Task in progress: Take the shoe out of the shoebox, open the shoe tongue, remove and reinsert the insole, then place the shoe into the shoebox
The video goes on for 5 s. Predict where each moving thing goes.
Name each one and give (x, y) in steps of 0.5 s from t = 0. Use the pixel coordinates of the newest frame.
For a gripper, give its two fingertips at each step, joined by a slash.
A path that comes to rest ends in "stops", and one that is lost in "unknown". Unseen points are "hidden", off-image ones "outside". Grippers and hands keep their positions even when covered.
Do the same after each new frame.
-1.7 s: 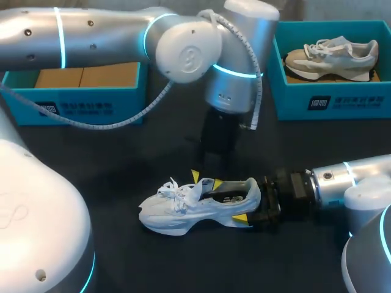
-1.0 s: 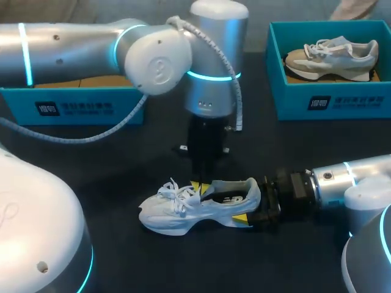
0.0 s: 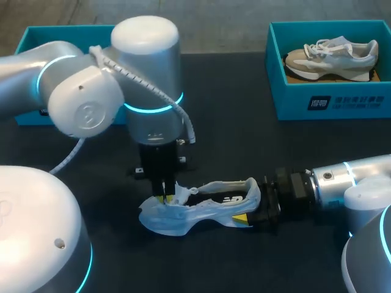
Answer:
robot's left gripper: (164, 201)/(166, 201) (154, 212)/(156, 212) (152, 212)/(154, 211) (147, 192)/(174, 192) (162, 163)/(183, 168) (193, 160)/(194, 160) (200, 160)/(200, 160) (205, 163)/(206, 164) (211, 181)/(211, 182) (211, 185)/(211, 185) (211, 186)/(211, 186)

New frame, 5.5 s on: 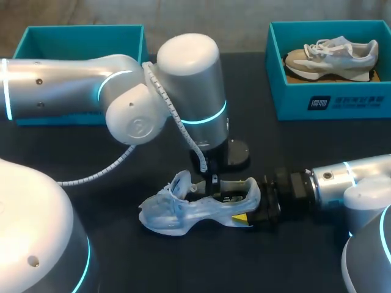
blue and black insole: (205, 204) (205, 204) (205, 204) (205, 204) (205, 204) (205, 204) (205, 204) (205, 203) (204, 200) (203, 198) (202, 196)
robot's left gripper: (216, 194)/(216, 194) (215, 203)/(215, 203) (211, 211)/(211, 211) (207, 215)/(207, 216) (209, 213)/(209, 220) (207, 211)/(207, 216) (204, 206)/(205, 209) (208, 205)/(209, 206) (204, 201)/(205, 202) (199, 196)/(199, 197) (200, 194)/(200, 195)

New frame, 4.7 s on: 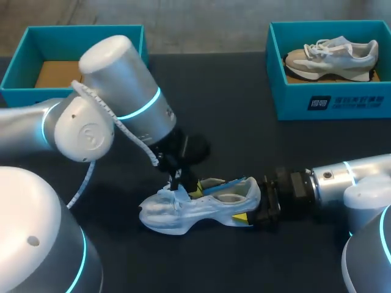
robot's left gripper: (199, 194)/(199, 195) (199, 194)/(199, 196) (205, 184)/(204, 196) (210, 177)/(210, 189) (217, 182)/(218, 194) (226, 185)/(228, 198) (233, 188)/(236, 202) (235, 187)/(238, 196) (240, 184)/(241, 186) (241, 172)/(241, 174) (240, 175)/(245, 189)

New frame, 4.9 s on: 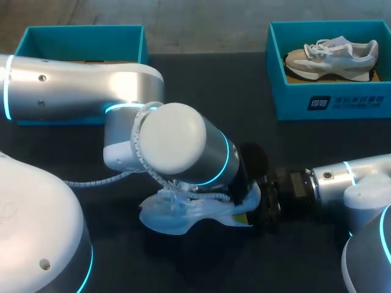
blue and black insole: (204, 198) hidden hidden hidden (212, 191) (221, 182) (229, 168) (238, 146) (247, 124) (245, 109) (239, 94)
robot's left gripper: (240, 173)/(244, 186) (237, 182)/(241, 197) (236, 178)/(240, 192) (237, 181)/(239, 190) (242, 181)/(243, 183) (247, 165)/(248, 167) (260, 146)/(261, 148) (273, 122)/(273, 123) (269, 102)/(269, 104) (262, 93)/(262, 95) (253, 62)/(253, 63)

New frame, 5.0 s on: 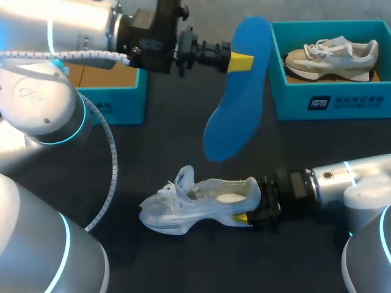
blue and black insole: (238, 93) (237, 88) (237, 89) (225, 97) (213, 103) (210, 105) stops
robot's left gripper: (252, 60)/(252, 62) (247, 55)/(247, 56) (249, 42)/(248, 43) (235, 60)/(235, 60) (223, 63)/(223, 64) (218, 68)/(218, 69) stops
robot's right gripper: (232, 217)/(230, 193) (232, 217)/(230, 193) (232, 217)/(230, 193) (232, 217)/(230, 193) (232, 217)/(230, 193) (232, 217)/(230, 193) (233, 217)/(230, 194) (237, 220)/(234, 192) (244, 220)/(241, 191) (252, 217)/(247, 187) (256, 209)/(251, 177)

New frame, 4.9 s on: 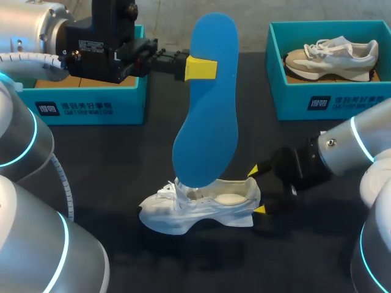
robot's right gripper: (256, 210)/(251, 179) (253, 209)/(248, 177) (247, 207)/(242, 176) (242, 205)/(238, 174) (237, 205)/(233, 174) (228, 195)/(223, 165) (220, 198)/(216, 167) (221, 202)/(218, 174) (219, 197)/(218, 186) (221, 193)/(221, 192) (225, 187)/(225, 186)

